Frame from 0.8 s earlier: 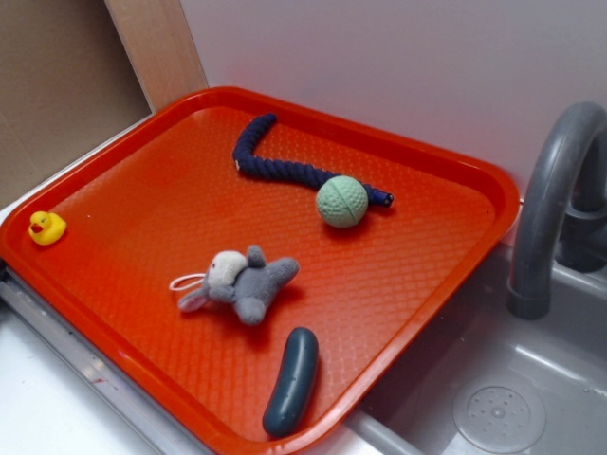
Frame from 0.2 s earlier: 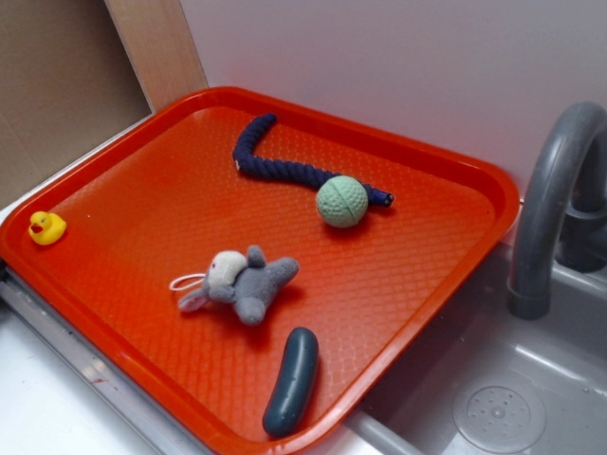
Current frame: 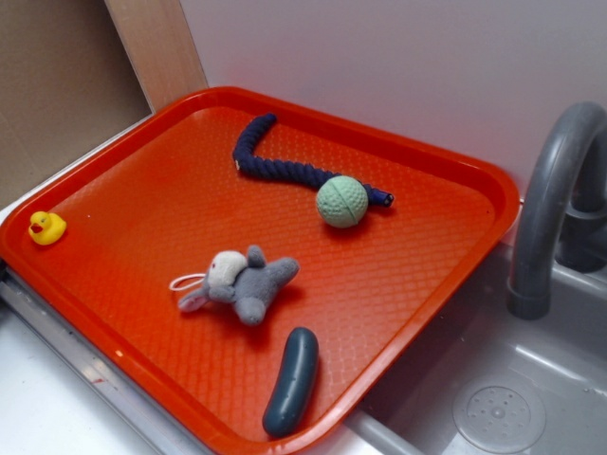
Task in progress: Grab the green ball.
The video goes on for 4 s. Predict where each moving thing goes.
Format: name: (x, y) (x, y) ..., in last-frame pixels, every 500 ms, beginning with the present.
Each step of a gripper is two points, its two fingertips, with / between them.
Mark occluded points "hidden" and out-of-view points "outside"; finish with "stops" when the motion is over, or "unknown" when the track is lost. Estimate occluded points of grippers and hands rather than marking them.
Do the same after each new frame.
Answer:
green ball: (341, 202) (341, 202) (341, 202) (341, 202) (341, 202) (346, 204) (343, 205) (258, 143) (129, 42)
robot's right gripper: outside (31, 8)/(82, 4) (182, 39)/(242, 35) (264, 117)/(324, 130) (299, 167)/(357, 188) (303, 202)/(360, 228) (327, 207)/(379, 231) (261, 146)/(297, 160) (135, 29)/(167, 31)

